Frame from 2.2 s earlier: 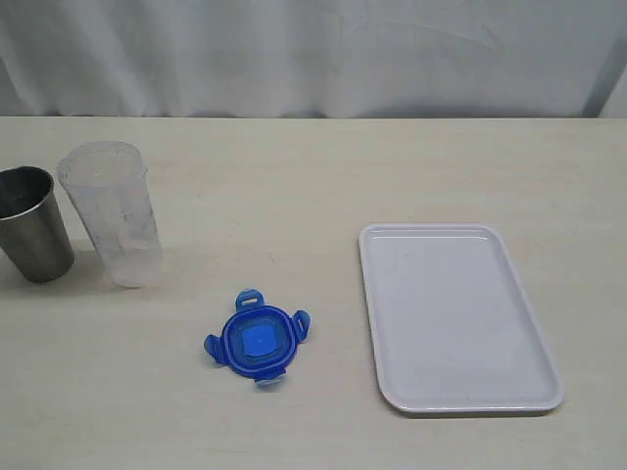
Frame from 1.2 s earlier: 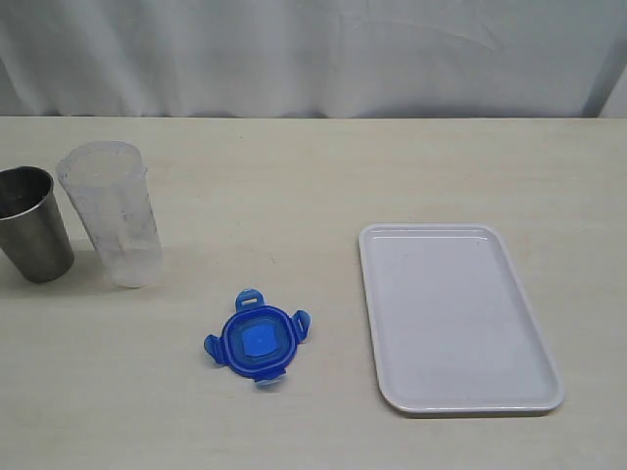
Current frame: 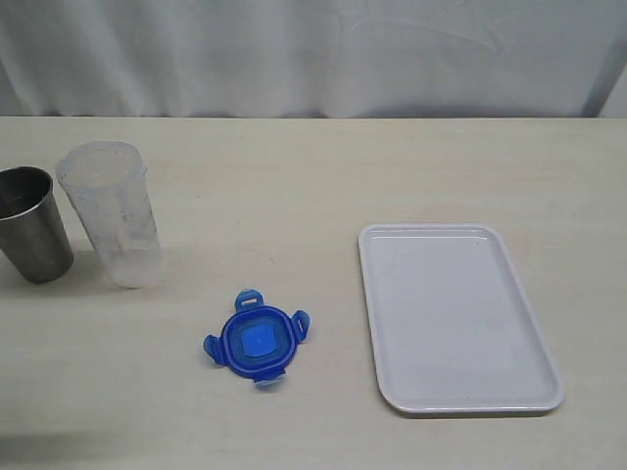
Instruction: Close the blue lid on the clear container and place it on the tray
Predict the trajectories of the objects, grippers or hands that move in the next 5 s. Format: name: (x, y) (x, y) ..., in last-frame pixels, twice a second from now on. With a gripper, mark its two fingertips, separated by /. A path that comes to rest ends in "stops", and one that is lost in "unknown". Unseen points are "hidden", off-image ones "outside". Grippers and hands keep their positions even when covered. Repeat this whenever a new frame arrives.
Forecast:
stainless steel cup: (30, 224) (30, 224) (30, 224) (30, 224) (30, 224) (30, 224) (31, 223) (27, 212) (15, 188) (10, 138) (7, 138)
robot's left gripper: outside outside/(26, 224) outside/(47, 244) outside/(60, 247) outside/(66, 237) outside/(72, 227) outside/(72, 220) (0, 216)/(70, 220) outside/(62, 199) outside/(56, 137) outside/(46, 138)

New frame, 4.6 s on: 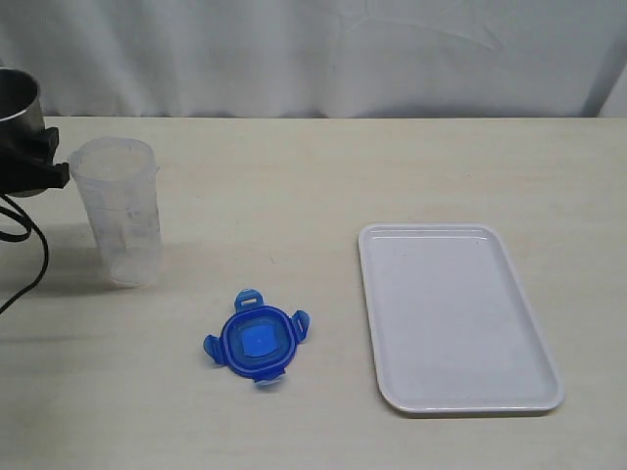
stainless steel cup: (14, 131) (6, 140) (1, 132) (5, 105) (16, 96) (27, 102) (31, 109) (32, 116) stops
robot's left gripper: outside/(57, 136) outside/(42, 141) outside/(4, 141) outside/(36, 111) outside/(50, 109) (0, 71)/(68, 121) (4, 78)/(66, 134) (7, 78)/(64, 138) stops

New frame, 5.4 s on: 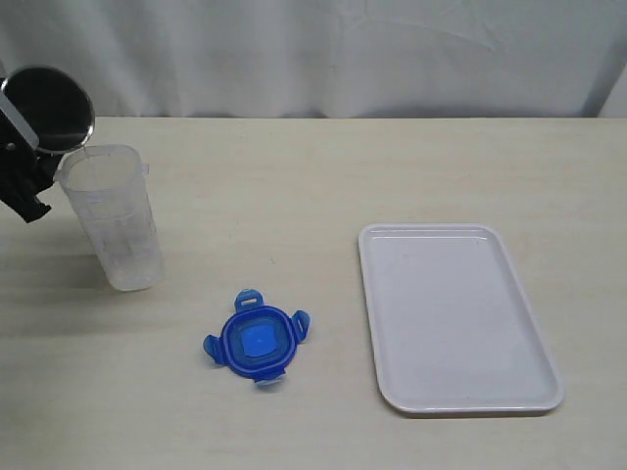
stainless steel cup: (37, 125) (43, 130) (27, 130) (5, 124) (14, 117) (43, 91) (49, 103) (55, 115) (57, 119) stops
robot's left gripper: (17, 84)/(66, 147) (22, 96)/(75, 154) outside/(65, 149) outside/(38, 132) outside/(43, 105) (33, 91)/(85, 96) (47, 115)/(97, 120) (46, 111)/(99, 116) (42, 119)/(98, 122) (40, 135)/(100, 140) (40, 139)/(102, 144)

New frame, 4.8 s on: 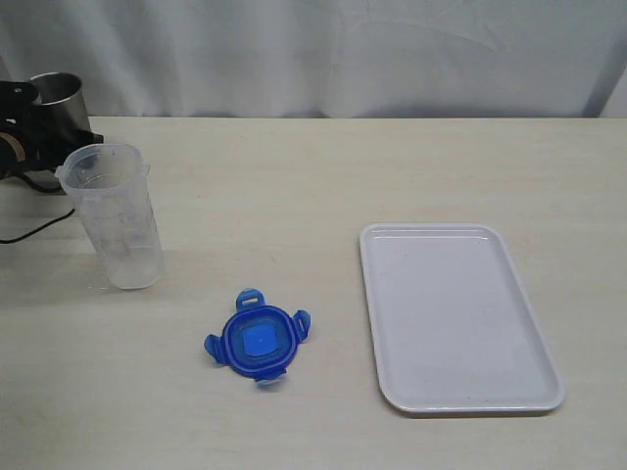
robot's left gripper: (42, 135)/(104, 142) (33, 128)/(97, 134) (23, 141)/(90, 147) outside/(18, 101) outside outside/(8, 156) (35, 268)/(126, 267) (160, 303)/(249, 317) (164, 332)/(251, 341) (167, 348)/(242, 343) (190, 355)/(226, 350)

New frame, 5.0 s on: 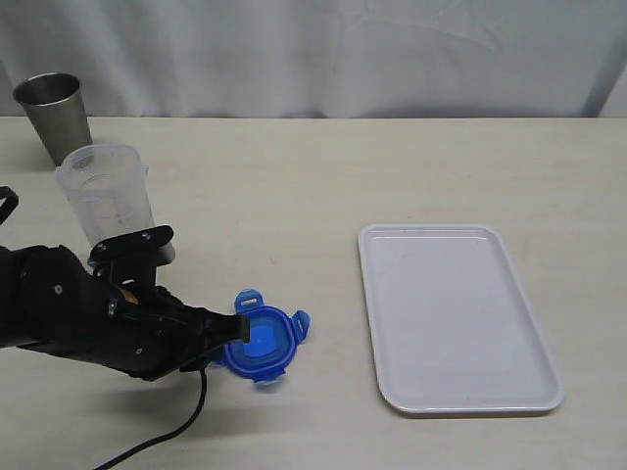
blue lid with clips: (259, 340) (259, 340) (258, 342) (258, 342) (256, 336) (247, 341) (250, 361) (253, 281) (256, 200) (208, 80) (110, 61)
robot's left gripper: (190, 355)/(226, 350) (193, 348)/(228, 340) (188, 356)/(222, 348) (195, 353)/(229, 345) (202, 348)/(225, 343) (209, 346)/(220, 345) (214, 333)/(221, 333) (232, 291)/(239, 293) (258, 179)/(263, 185) (222, 34)/(224, 44) (94, 6)/(96, 15)

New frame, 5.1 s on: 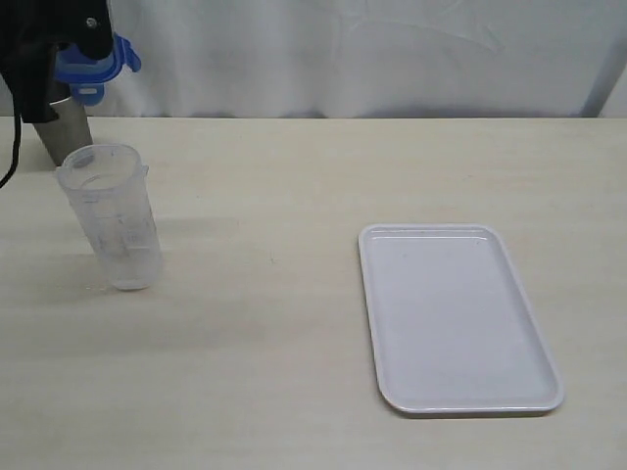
blue lid with clips: (88, 63) (99, 80) (109, 97) (120, 115) (110, 103) (101, 91) (80, 44) (56, 5) (63, 19) (87, 67) (106, 106)
robot's left gripper: (85, 15)/(86, 24) (132, 34)/(133, 43) (109, 52)/(110, 60) (116, 74)/(117, 83) (99, 58)/(101, 66) (96, 51)/(98, 60) outside outside outside (148, 55)/(147, 64) (112, 71)/(113, 80)

